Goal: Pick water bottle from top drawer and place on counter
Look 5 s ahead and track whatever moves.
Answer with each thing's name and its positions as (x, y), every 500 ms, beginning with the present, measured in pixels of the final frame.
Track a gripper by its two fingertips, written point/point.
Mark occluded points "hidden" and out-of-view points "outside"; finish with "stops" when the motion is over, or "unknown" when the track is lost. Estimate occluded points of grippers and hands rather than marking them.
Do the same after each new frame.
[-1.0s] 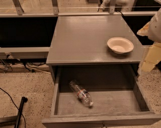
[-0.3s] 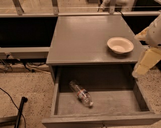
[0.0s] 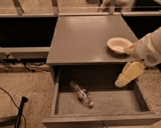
clear plastic water bottle: (81, 93) (81, 93) (81, 93) (81, 93) (81, 93) (81, 93) (81, 93) (81, 93) (81, 93) (80, 92) (85, 86)
robot gripper with yellow fingers: (118, 85)/(124, 50) (112, 88)/(119, 55) (105, 93)/(113, 61) (99, 99)/(109, 70) (96, 107)/(106, 81) (94, 107)/(104, 82) (88, 107)/(97, 84) (84, 105)/(91, 87) (81, 104)/(89, 91) (81, 102)/(87, 94) (87, 96)/(92, 87)

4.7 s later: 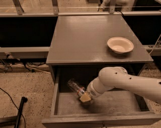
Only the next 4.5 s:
clear plastic water bottle: (80, 91) (87, 84) (94, 74) (98, 63) (96, 50) (89, 48) (81, 46) (81, 47) (82, 48) (82, 48)
robot gripper with yellow fingers: (81, 101)/(87, 93) (90, 94)/(95, 84) (98, 85)/(102, 73) (103, 74)/(107, 61) (101, 60)/(105, 48) (93, 56)/(97, 46) (85, 53)/(89, 43) (84, 54)/(90, 41) (84, 55)/(91, 39) (83, 56)/(91, 38)

